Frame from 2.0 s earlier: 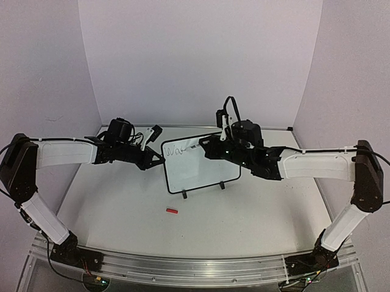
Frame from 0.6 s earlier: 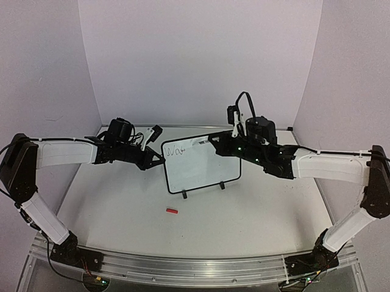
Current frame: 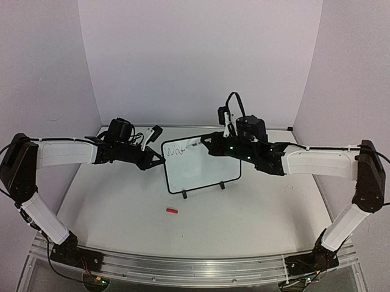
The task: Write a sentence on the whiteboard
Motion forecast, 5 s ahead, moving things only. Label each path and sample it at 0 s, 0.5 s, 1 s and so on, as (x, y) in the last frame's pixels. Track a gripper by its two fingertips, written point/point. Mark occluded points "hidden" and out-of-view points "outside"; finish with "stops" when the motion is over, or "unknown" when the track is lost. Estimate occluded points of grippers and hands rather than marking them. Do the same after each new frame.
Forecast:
whiteboard marker: (199, 144) (199, 145) (198, 146) (199, 145) (200, 143) (201, 143) (202, 144) (204, 141) (205, 143) (206, 149) (208, 141)
right gripper: (201, 142)/(201, 138) (201, 143)/(201, 140) (200, 144)/(200, 141) (200, 143)/(200, 139) (202, 141)/(202, 137) (203, 141)/(203, 138) (204, 142)/(204, 138) (206, 139)/(206, 136) (207, 141)/(207, 138) (208, 148)/(208, 144) (209, 140)/(209, 136)

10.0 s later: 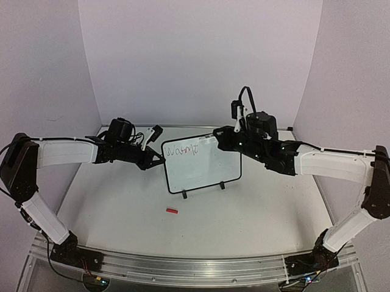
whiteboard marker: (211, 135) (211, 138) (211, 141) (210, 144) (210, 144) (214, 143) (215, 143) (215, 145) (222, 143) (229, 138) (227, 143)
right gripper: (213, 134)/(213, 130) (212, 136)/(213, 133) (212, 140)/(212, 136) (211, 143)/(211, 140) (211, 142)/(211, 139) (215, 141)/(215, 138) (216, 142)/(216, 138) (216, 144)/(216, 140) (223, 142)/(224, 138) (230, 137)/(231, 133) (227, 142)/(228, 138)

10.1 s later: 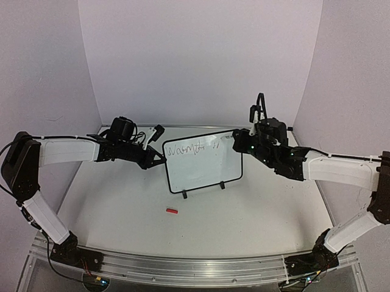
whiteboard marker: (232, 137) (232, 141) (233, 143) (235, 139) (235, 142) (210, 160) (188, 168) (187, 162) (182, 159) (185, 170) (184, 180)
right gripper: (232, 136)/(233, 132) (233, 139)/(233, 136) (234, 142)/(235, 139) (236, 139)/(236, 135) (236, 141)/(236, 137) (211, 158)/(211, 154) (188, 166)/(188, 162) (187, 161)/(188, 158) (182, 158)/(182, 155) (185, 169)/(185, 165) (183, 179)/(183, 175)

